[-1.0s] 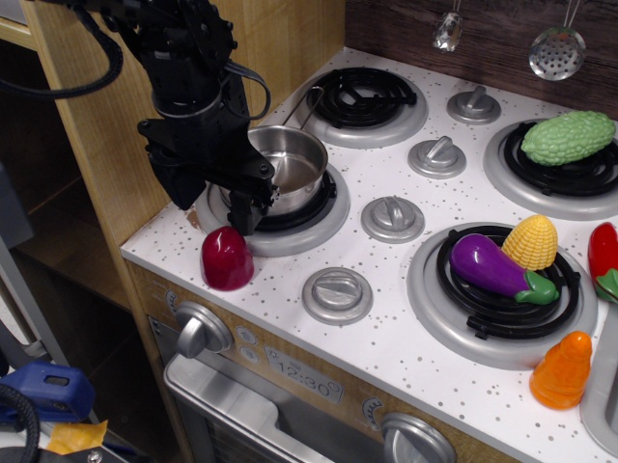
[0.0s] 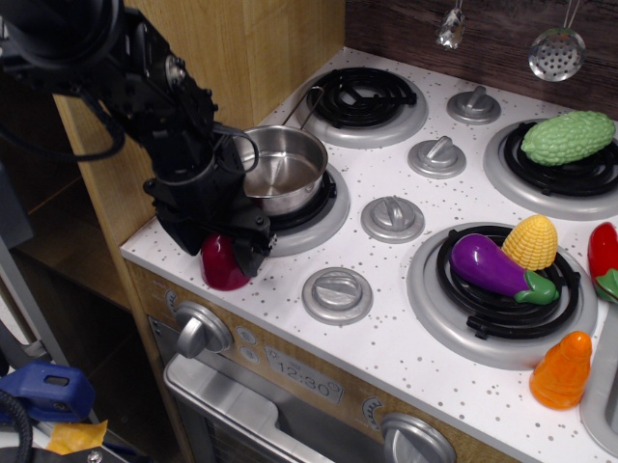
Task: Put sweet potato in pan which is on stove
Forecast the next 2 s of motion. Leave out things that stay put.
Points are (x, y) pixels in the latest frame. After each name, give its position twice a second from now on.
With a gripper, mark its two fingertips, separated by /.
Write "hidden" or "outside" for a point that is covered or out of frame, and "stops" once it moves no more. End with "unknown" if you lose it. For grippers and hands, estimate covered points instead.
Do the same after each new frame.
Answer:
dark red toy sweet potato: (226, 258) (217, 223) (208, 187) (231, 165) (255, 143)
black robot gripper: (192, 253)/(250, 276) (186, 218)/(239, 243) (180, 184)/(228, 209) (204, 161)/(250, 187) (228, 138)/(271, 165)

